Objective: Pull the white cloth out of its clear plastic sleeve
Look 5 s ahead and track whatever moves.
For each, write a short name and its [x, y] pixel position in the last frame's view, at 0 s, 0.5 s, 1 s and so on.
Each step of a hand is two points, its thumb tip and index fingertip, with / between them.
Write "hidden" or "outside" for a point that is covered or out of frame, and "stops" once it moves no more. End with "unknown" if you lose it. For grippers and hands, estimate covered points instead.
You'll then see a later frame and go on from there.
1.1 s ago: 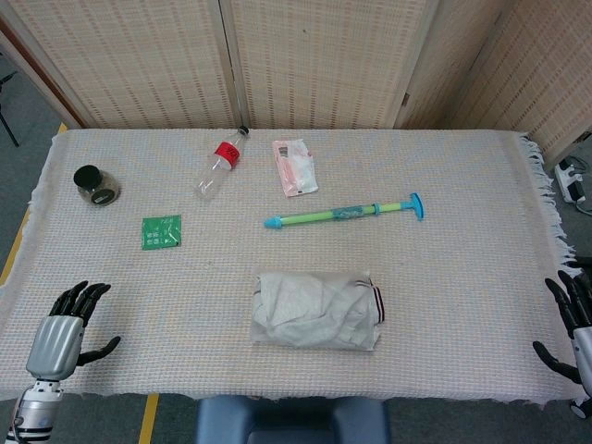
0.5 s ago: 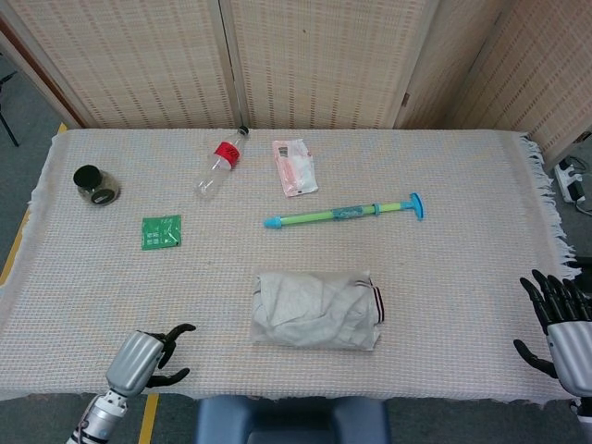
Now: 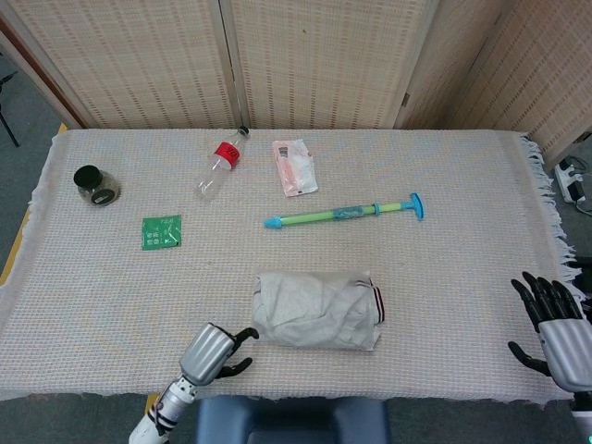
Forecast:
white cloth with striped trim: [317, 311] [317, 311] [318, 310] [317, 311] [317, 310] [314, 310] [312, 309] [308, 309] [314, 311] [342, 311] [402, 307]
clear plastic sleeve: [313, 311] [313, 311] [313, 310] [313, 311] [312, 310] [310, 310] [307, 309] [303, 308] [298, 307] [279, 296] [237, 273]
left robot hand: [252, 360]/[257, 337] [264, 350]/[270, 328] [269, 343]/[271, 335] [269, 344]/[270, 337] [267, 342]/[268, 336] [263, 338]/[265, 332] [258, 334]/[260, 328] [253, 329]/[254, 324] [243, 321]/[245, 315] [220, 304]/[222, 298] [176, 280]/[177, 274]
right robot hand: [510, 343]/[512, 280] [512, 340]/[515, 277] [510, 343]/[512, 280] [495, 346]/[493, 283] [440, 333]/[430, 295] [396, 324]/[388, 297] [372, 328]/[367, 300] [366, 321]/[364, 313] [379, 317]/[374, 309] [421, 312]/[415, 302] [495, 302]/[489, 286]

